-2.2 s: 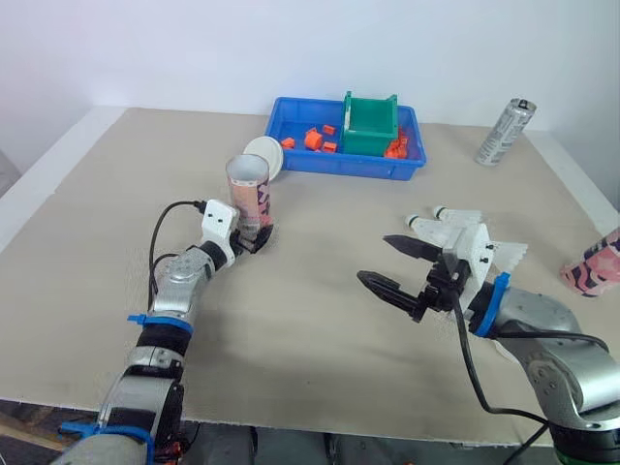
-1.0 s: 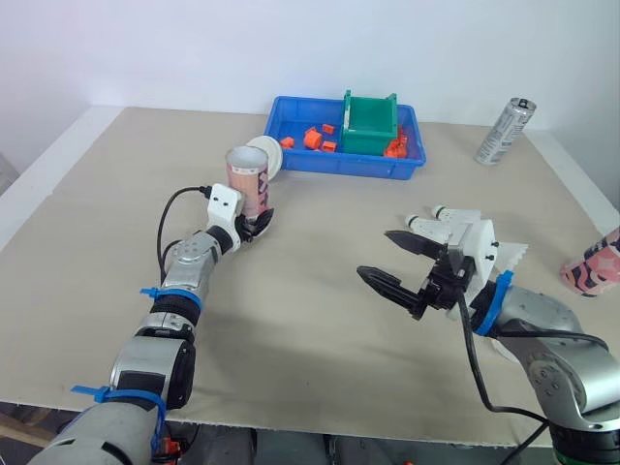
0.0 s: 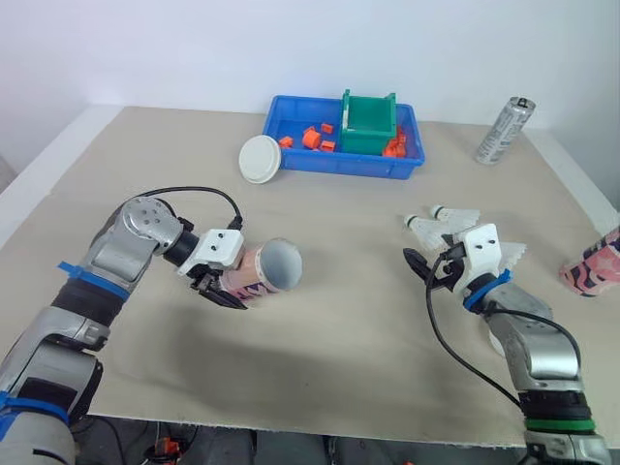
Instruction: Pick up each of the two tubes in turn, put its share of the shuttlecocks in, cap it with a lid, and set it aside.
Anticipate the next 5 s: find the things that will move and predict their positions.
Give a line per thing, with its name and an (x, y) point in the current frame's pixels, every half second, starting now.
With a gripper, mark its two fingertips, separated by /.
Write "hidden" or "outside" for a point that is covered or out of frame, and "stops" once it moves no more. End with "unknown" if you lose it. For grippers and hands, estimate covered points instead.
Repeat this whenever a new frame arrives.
white shuttlecock: (430, 232) (424, 229) (383, 235) (337, 244) (307, 257) (277, 269) stops
white shuttlecock: (501, 254) (501, 254) hidden hidden hidden hidden (507, 255) (507, 255) (507, 255) (495, 222) (399, 238)
right gripper: (404, 249)/(443, 234) (402, 238)/(424, 231) (371, 248)/(385, 239) (345, 257)/(356, 244) (374, 250)/(390, 225) (403, 243)/(425, 206) (504, 265)/(546, 251) (495, 276)/(534, 267) (490, 263)/(511, 257) (475, 233)/(486, 228) (388, 252)/(395, 244)

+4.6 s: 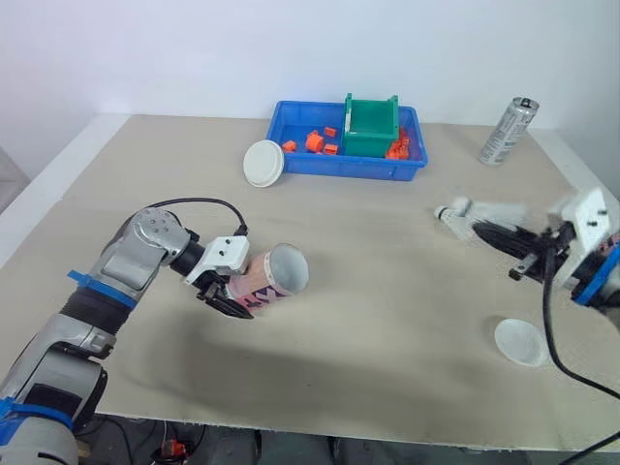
white shuttlecock: (492, 214) (376, 244) (301, 263) (288, 268) (277, 271) (279, 270) (277, 272) (275, 273) (278, 272) hidden hidden
white shuttlecock: (460, 222) (460, 222) (460, 222) (460, 222) (460, 222) (460, 222) (455, 220) (417, 220) (335, 246) (292, 267) (281, 270)
right gripper: (472, 226)/(480, 221) (367, 259)/(373, 250) (333, 270)/(344, 256) (404, 247)/(432, 228) (458, 230)/(497, 208) (440, 239)/(475, 220) (441, 231)/(456, 224) (407, 234)/(415, 228) (337, 266)/(341, 249) (314, 291)/(303, 246) (304, 285)/(299, 269)

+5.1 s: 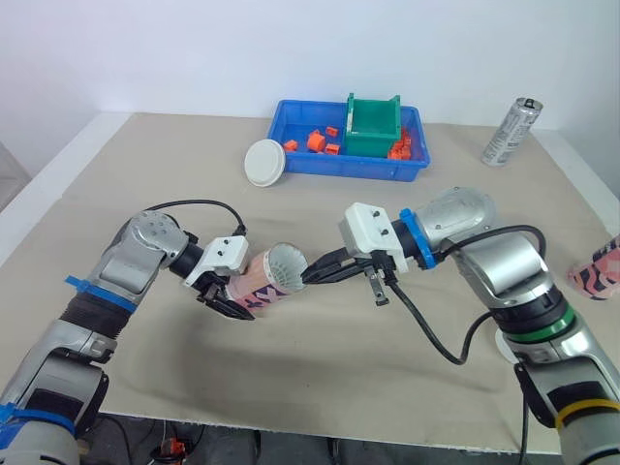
pink patterned tube: (267, 277) (267, 277) (260, 283) (272, 275) (333, 263) (377, 286) (373, 287) (371, 285) (370, 284) (367, 282) (365, 282)
white shuttlecock: (280, 270) (277, 271) hidden (284, 268) (340, 244) (384, 277) (378, 277) (377, 275) (376, 273) (373, 271) (370, 270)
translucent white lid: (522, 345) hidden (510, 341) (521, 347) (521, 347) (516, 340) (516, 339) (511, 334) (489, 316) (416, 260) (386, 254)
left gripper: (255, 319)/(260, 281) (255, 319)/(260, 281) (247, 320)/(252, 283) (264, 316)/(266, 280) (344, 306)/(338, 276) (383, 327)/(377, 295) (381, 326)/(375, 294) (380, 325)/(373, 293) (379, 323)/(372, 292) (375, 323)/(369, 292) (372, 325)/(367, 293)
right gripper: (302, 282)/(300, 275) (281, 284)/(277, 277) (265, 285)/(263, 279) (324, 242)/(321, 235) (439, 272)/(442, 247) (509, 299)/(515, 271) (516, 323)/(519, 298) (502, 322)/(504, 309) (482, 298)/(483, 293) (405, 239)/(403, 232) (370, 234)/(367, 227)

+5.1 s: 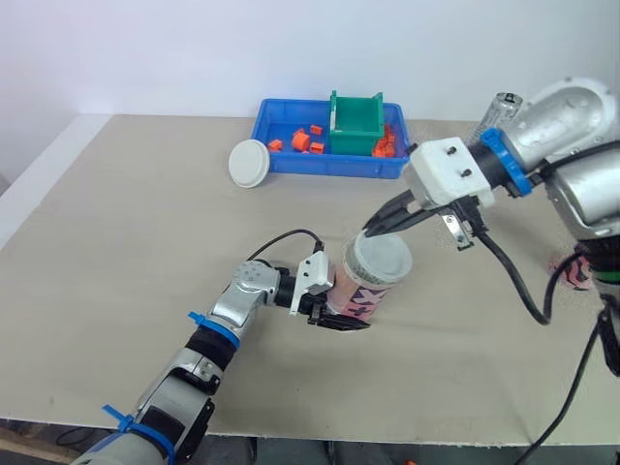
pink patterned tube: (364, 282) (365, 284) (365, 285) (366, 286) (367, 287) (359, 285) (359, 285) (354, 285) (351, 287) (351, 292) (350, 297)
translucent white lid: (383, 255) (380, 259) (377, 264) (378, 266) (380, 268) (369, 263) (369, 263) (363, 262) (359, 265) (360, 272) (358, 279)
left gripper: (371, 325)/(366, 294) (371, 326)/(366, 294) (370, 327)/(366, 295) (370, 328)/(366, 296) (370, 329)/(366, 296) (367, 326)/(362, 294) (367, 326)/(362, 294) (363, 325)/(358, 293) (360, 330)/(355, 293) (351, 338)/(348, 294) (309, 330)/(313, 284)
right gripper: (365, 235)/(362, 229) (362, 241)/(359, 235) (358, 247)/(355, 241) (359, 249)/(356, 243) (361, 251)/(358, 245) (355, 256)/(333, 216) (360, 232)/(357, 225) (351, 256)/(348, 250) (367, 266)/(365, 239) (397, 282)/(398, 229) (394, 311)/(401, 262)

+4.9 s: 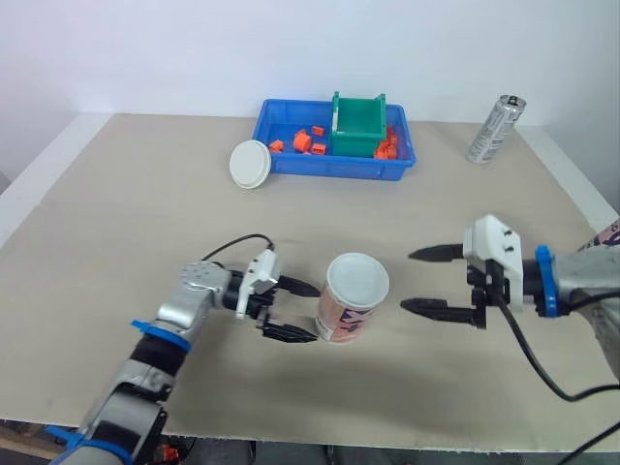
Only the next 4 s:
pink patterned tube: (350, 297) (352, 296) (351, 296) (344, 285) (407, 248) (502, 215) (519, 229) (524, 231) (528, 232)
translucent white lid: (357, 279) (361, 278) (356, 278) (346, 264) (420, 221) (525, 186) (541, 202) (548, 202) (556, 203)
left gripper: (318, 338)/(322, 294) (274, 295)/(277, 245) (246, 313)/(248, 262) (256, 312)/(256, 256) (306, 282)/(302, 229) (373, 243)/(361, 199) (373, 246)/(358, 208) (333, 264)/(317, 229) (293, 281)/(276, 249)
right gripper: (400, 304)/(407, 256) (371, 336)/(376, 286) (336, 337)/(347, 291) (323, 324)/(334, 288) (376, 274)/(399, 247) (460, 232)/(497, 214) (470, 250)/(506, 233) (453, 268)/(486, 250) (437, 286)/(466, 267)

